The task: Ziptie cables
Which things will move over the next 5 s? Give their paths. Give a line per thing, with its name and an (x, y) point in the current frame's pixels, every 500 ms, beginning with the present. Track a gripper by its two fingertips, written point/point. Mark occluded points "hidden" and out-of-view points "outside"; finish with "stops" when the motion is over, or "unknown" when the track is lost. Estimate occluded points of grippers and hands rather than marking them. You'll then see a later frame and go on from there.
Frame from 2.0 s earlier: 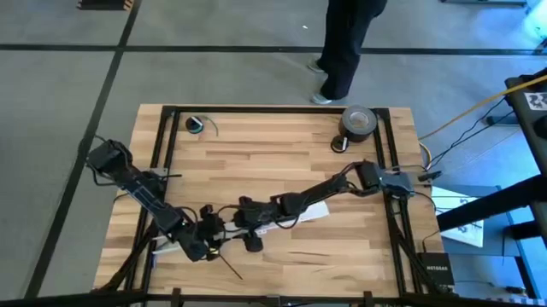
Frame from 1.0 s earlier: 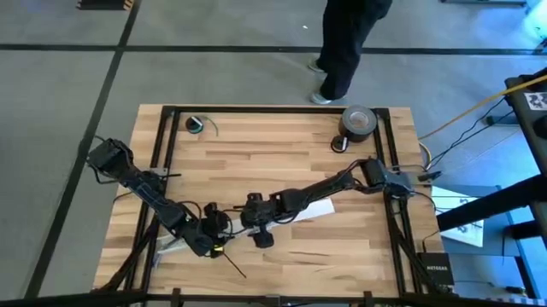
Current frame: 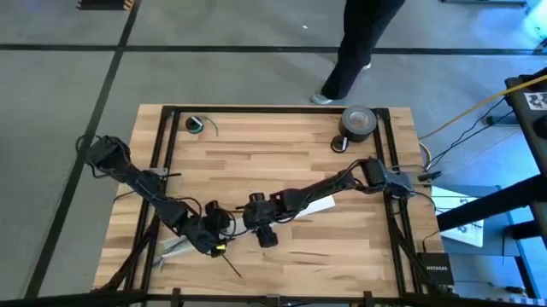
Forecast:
white slotted cable duct: (250, 223) (263, 217) (275, 214) (276, 213) (277, 212) (277, 211) (277, 211) (277, 211) (276, 210) stops
grey cable bundle: (197, 241) (208, 232) (217, 223) (218, 220) (219, 218) (219, 217) (219, 217) (219, 217) (218, 214) stops
black zip tie: (228, 261) (222, 261) (218, 252) (218, 246) (218, 239) (220, 236) (221, 236) (221, 236) (219, 232) (218, 225) (220, 223)
left gripper: (229, 234)/(233, 240) (224, 227)/(228, 240) (227, 217)/(234, 235) (233, 212)/(239, 230) (239, 207)/(244, 225) (243, 205)/(248, 224) (246, 203)/(251, 223) (250, 205)/(255, 225) (249, 206)/(253, 224) (250, 202)/(254, 220) (250, 203)/(252, 217)
right gripper: (249, 223)/(250, 231) (262, 218)/(264, 225) (274, 212)/(276, 219) (274, 209)/(276, 219) (274, 207)/(276, 219) (268, 200)/(268, 223) stops

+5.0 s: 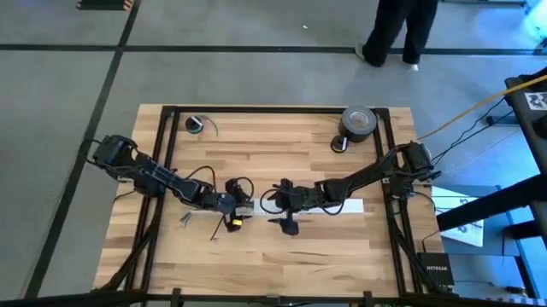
white slotted cable duct: (277, 206) (278, 207) (278, 207) (277, 207) (277, 207) (270, 210) (262, 211) stops
grey cable bundle: (218, 210) (219, 211) (219, 211) (218, 211) (218, 211) (212, 214) (205, 217) (209, 217) stops
black zip tie: (220, 223) (220, 225) (220, 225) (220, 225) (220, 225) (212, 229) (211, 233) (215, 227) (218, 225) (220, 226) (220, 231)
left gripper: (250, 203)/(252, 217) (250, 210)/(250, 214) (250, 210)/(250, 214) (249, 211)/(250, 214) (249, 211)/(250, 215) (246, 215)/(246, 218) (244, 216)/(244, 219) (247, 214)/(248, 217) (249, 213)/(250, 218) (251, 212)/(252, 220) (235, 210)/(238, 222)
right gripper: (267, 199)/(267, 221) (267, 199)/(267, 220) (267, 199)/(267, 220) (269, 202)/(269, 218) (271, 206)/(272, 215) (261, 209)/(261, 217) (251, 211)/(252, 218) (254, 208)/(254, 219) stops

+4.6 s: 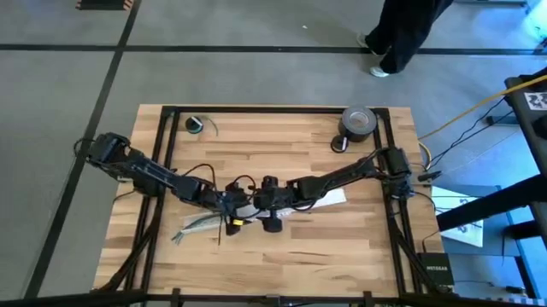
black zip tie: (220, 226) (220, 233) (213, 236) (211, 237) (210, 237) (211, 235) stops
left gripper: (251, 212)/(252, 221) (231, 210)/(234, 223) (234, 211)/(237, 223) (235, 211)/(238, 222) (236, 211)/(238, 220) (234, 215)/(235, 218) stops

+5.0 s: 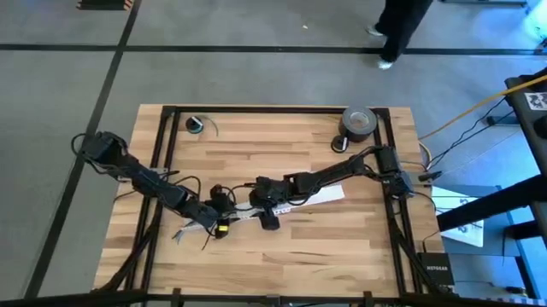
black zip tie: (210, 233) (206, 235) (206, 234) (209, 228) (215, 224) (206, 235) (197, 238) stops
left gripper: (234, 217)/(235, 220) (233, 219)/(234, 222) (233, 219)/(234, 222) (237, 216)/(238, 220) (245, 202)/(249, 217) (227, 208)/(232, 224) (221, 207)/(226, 222) (224, 209)/(228, 220) stops
right gripper: (252, 207)/(254, 215) (247, 211)/(249, 218) (241, 211)/(243, 219) (242, 210)/(244, 217) (252, 201)/(254, 216) (256, 200)/(258, 216) (253, 200)/(255, 215) (251, 200)/(253, 215) (249, 201)/(251, 217) stops

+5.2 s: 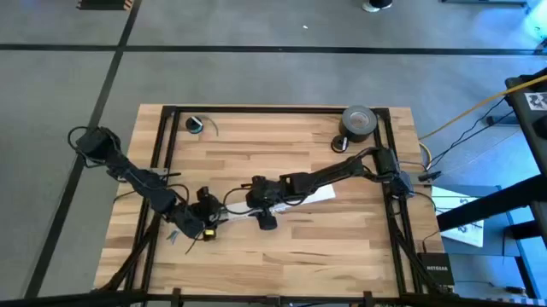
white slotted cable duct: (254, 207) (254, 207) (253, 208) (250, 210) (247, 211) (246, 209) (250, 204) (253, 201) (253, 202) (249, 199) (245, 198)
black zip tie: (197, 239) (197, 239) (191, 238) (190, 241) (189, 241) (189, 239) (197, 238) (202, 231) (194, 229) (191, 228) (190, 226)
left gripper: (225, 213)/(228, 220) (225, 213)/(228, 220) (222, 217)/(224, 222) (218, 222)/(218, 224) (215, 221)/(216, 223) (215, 217)/(216, 219) (221, 212)/(222, 215) (224, 208)/(225, 210) (221, 210)/(222, 212) stops
right gripper: (247, 203)/(249, 216) (247, 203)/(249, 216) (245, 205)/(247, 216) (242, 206)/(243, 219) (239, 206)/(240, 220) (239, 202)/(241, 217) (246, 197)/(248, 212) (249, 191)/(252, 207) (245, 189)/(247, 209) (242, 187)/(244, 206) (240, 186)/(242, 204)

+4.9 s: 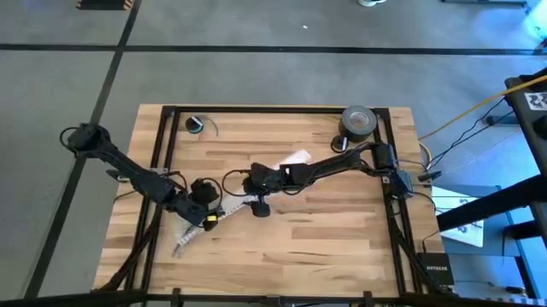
white slotted cable duct: (243, 194) (252, 211) (255, 211) (259, 210) (261, 209) (261, 209) (260, 208) (261, 210) stops
grey cable bundle: (202, 224) (200, 207) (204, 208) (207, 209) (209, 210) (210, 210) (211, 213) (211, 210) (211, 210) (213, 213) (215, 214)
left gripper: (220, 210)/(220, 212) (220, 211)/(220, 214) (224, 212)/(225, 214) (228, 212)/(229, 215) (231, 212)/(232, 215) (231, 213)/(232, 215) stops
right gripper: (242, 185)/(243, 203) (234, 188)/(237, 208) (235, 191)/(236, 210) (236, 194)/(235, 212) (236, 196)/(235, 213) (236, 197)/(236, 213) (235, 200)/(235, 212) (236, 205)/(239, 219) stops

